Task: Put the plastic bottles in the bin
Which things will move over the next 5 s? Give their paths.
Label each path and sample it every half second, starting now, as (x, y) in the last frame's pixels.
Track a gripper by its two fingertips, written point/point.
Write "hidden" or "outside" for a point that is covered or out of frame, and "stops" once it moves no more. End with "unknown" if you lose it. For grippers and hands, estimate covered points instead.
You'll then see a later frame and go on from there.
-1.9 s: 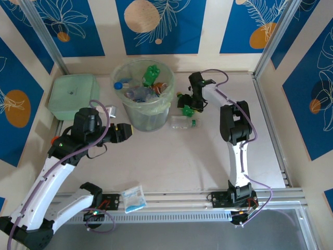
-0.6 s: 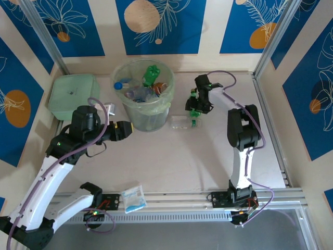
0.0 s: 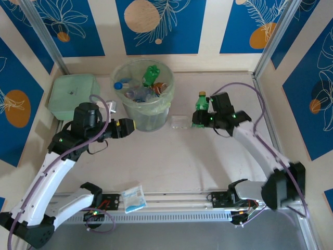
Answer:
green plastic bottle with yellow cap: (200, 111) (183, 129) (165, 136) (160, 136) (159, 136) (158, 133) (148, 86) (141, 73) (139, 74) (137, 73) (136, 72)
robot's left gripper: (124, 125)/(135, 124) (136, 113)/(147, 112) (146, 116)/(154, 115) (148, 119)/(155, 119) (151, 121)/(157, 121) (151, 117)/(154, 117) (133, 67)/(139, 67) (129, 57)/(135, 57) (133, 59)/(138, 58) (127, 64)/(142, 63) (126, 49)/(130, 48)
robot's right gripper: (196, 118)/(206, 120) (178, 141)/(187, 137) (160, 150)/(169, 144) (158, 150)/(166, 143) (157, 149)/(166, 142) (157, 147)/(168, 139) (171, 140)/(184, 134) (175, 140)/(187, 135) (185, 134)/(198, 133) (191, 132)/(204, 133) (191, 132)/(204, 133)

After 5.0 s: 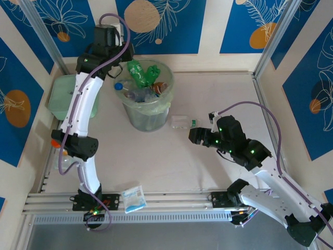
green plastic bottle with yellow cap: (136, 72) (137, 74) (139, 76) (140, 78) stops
clear plastic bottle with green label: (185, 122) (185, 122) (185, 122) (185, 122) (184, 123) (184, 123) (183, 124) (182, 128) (182, 131) (184, 131) (187, 131)
robot's left gripper: (126, 49)/(130, 49) (137, 56)/(137, 56) (137, 61)/(137, 61) (136, 62)/(137, 62) (125, 57)/(130, 56) (121, 119)/(127, 118) (120, 124)/(125, 123) (120, 125)/(126, 124) (118, 127)/(128, 126) stops
robot's right gripper: (191, 132)/(204, 133) (190, 133)/(203, 134) (194, 130)/(207, 132) (201, 124)/(214, 130) (199, 109)/(210, 118) (189, 106)/(200, 114) (186, 120)/(197, 127) (181, 129)/(193, 135) (180, 116)/(195, 120) (177, 123)/(191, 125) (182, 123)/(192, 125)

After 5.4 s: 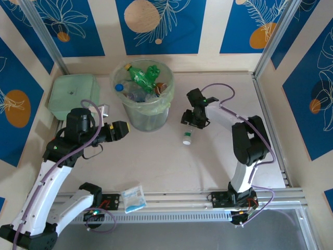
clear plastic bottle with green label: (189, 131) (188, 120) (176, 111) (168, 105) (164, 101) (151, 76) (148, 67) (147, 74) (146, 84) (147, 89) (146, 90)
robot's left gripper: (118, 128)/(129, 126) (134, 126)/(143, 126) (160, 126)/(169, 130) (163, 121)/(171, 124) (164, 119)/(168, 121) (146, 97)/(153, 99) (143, 87)/(149, 90) (140, 84)/(152, 90) (140, 69)/(147, 72) (152, 76)/(152, 76) (154, 75)/(157, 76)
robot's right gripper: (186, 123)/(196, 126) (188, 109)/(197, 113) (172, 102)/(181, 106) (166, 94)/(174, 99) (163, 93)/(171, 98) (194, 90)/(205, 99) (204, 114)/(214, 124) (209, 115)/(218, 126) stops

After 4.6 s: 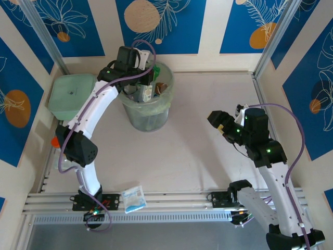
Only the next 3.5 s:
robot's left gripper: (153, 76)/(153, 76) (152, 74)/(160, 75) (122, 57)/(144, 60) (83, 118)/(105, 116) (80, 127)/(100, 123) (90, 122)/(108, 119) (94, 120)/(112, 119) (96, 118)/(114, 118)
robot's right gripper: (210, 116)/(220, 126) (211, 117)/(221, 126) (219, 111)/(232, 120) (226, 128)/(240, 135) (228, 129)/(242, 133) (214, 121)/(230, 122) (214, 117)/(231, 118) (214, 117)/(231, 118)

